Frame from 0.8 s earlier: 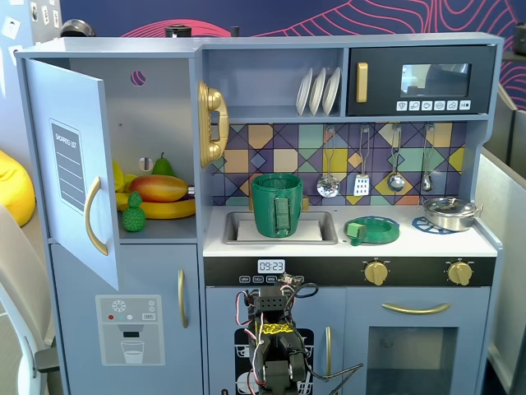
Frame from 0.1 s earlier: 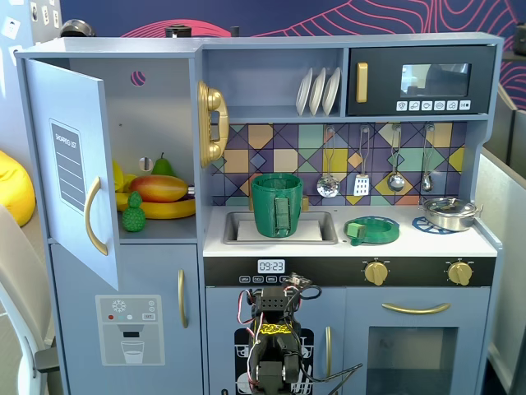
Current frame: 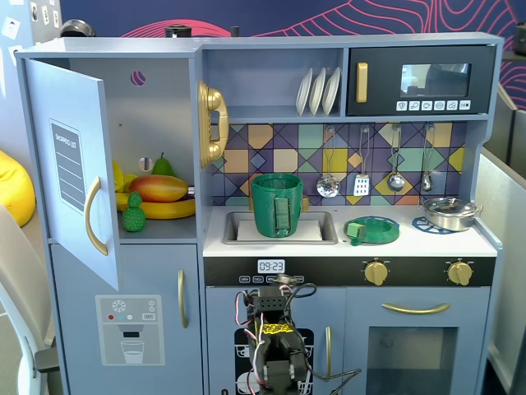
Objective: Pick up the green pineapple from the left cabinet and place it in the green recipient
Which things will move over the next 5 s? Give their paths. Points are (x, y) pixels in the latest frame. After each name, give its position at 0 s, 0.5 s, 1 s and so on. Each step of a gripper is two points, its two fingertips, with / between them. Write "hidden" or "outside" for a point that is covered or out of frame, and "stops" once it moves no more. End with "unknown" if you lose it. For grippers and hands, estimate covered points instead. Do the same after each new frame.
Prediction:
green toy pineapple: (134, 212) (134, 212) (134, 212) (134, 212) (134, 212) (134, 212) (134, 212) (135, 211) (136, 208) (138, 206) (153, 197)
gripper: (273, 353)/(272, 353) (227, 307)/(227, 308) (185, 240)/(186, 242) (167, 225)/(169, 244) (162, 212)/(164, 235) (152, 206)/(155, 228) (149, 204)/(152, 226) (144, 203)/(147, 225) (138, 200)/(141, 221) (134, 202)/(136, 208) (148, 186)/(151, 191)

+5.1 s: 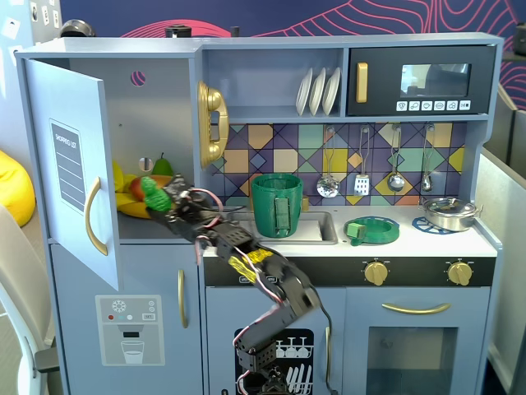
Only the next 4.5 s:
green toy pineapple: (155, 195) (214, 177) hidden hidden hidden hidden hidden hidden hidden hidden
gripper: (153, 184)/(156, 189) (210, 163)/(212, 168) (275, 153)/(276, 159) (277, 158)/(277, 164) (277, 156)/(277, 170) (274, 150)/(274, 167) (279, 229)/(278, 247) (280, 296)/(278, 314) (276, 347)/(273, 361) (278, 354)/(275, 367)

